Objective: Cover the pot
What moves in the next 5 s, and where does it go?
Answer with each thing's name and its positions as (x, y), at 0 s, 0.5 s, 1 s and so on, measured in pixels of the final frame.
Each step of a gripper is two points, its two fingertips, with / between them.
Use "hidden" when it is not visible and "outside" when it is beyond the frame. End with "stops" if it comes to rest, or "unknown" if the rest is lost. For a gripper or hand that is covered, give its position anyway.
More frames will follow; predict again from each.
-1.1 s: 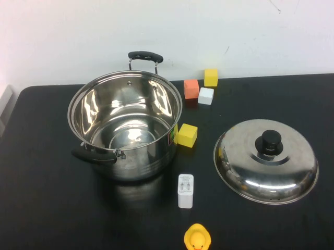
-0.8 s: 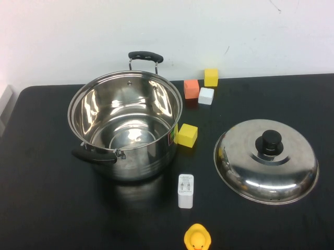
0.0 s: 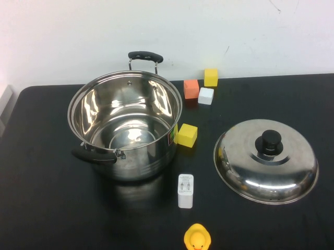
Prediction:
steel pot lid with black knob: (266, 161) (266, 161) (266, 161) (266, 161) (266, 161) (266, 161) (266, 161) (265, 161) (263, 155) (263, 134) (240, 117)
robot's right gripper: outside outside outside outside (291, 133)/(292, 133) (272, 125)/(272, 125) (279, 133)/(297, 128) (252, 139)/(276, 130) (253, 134)/(269, 130) (249, 91)/(265, 82) (233, 78)/(250, 68)

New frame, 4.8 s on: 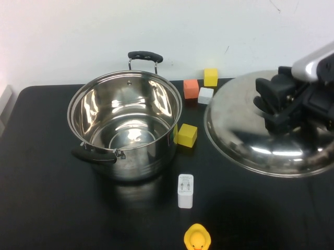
steel pot lid with black knob: (273, 123) (190, 108) (149, 107) (125, 107) stops
robot's right gripper: (259, 83)/(277, 74) (171, 74)/(186, 64) (107, 63)/(122, 54) (107, 78)/(120, 69) (107, 80)/(121, 72) (106, 81)/(120, 73) (114, 62)/(130, 52) (218, 52)/(218, 52) (318, 161)/(318, 161) outside outside

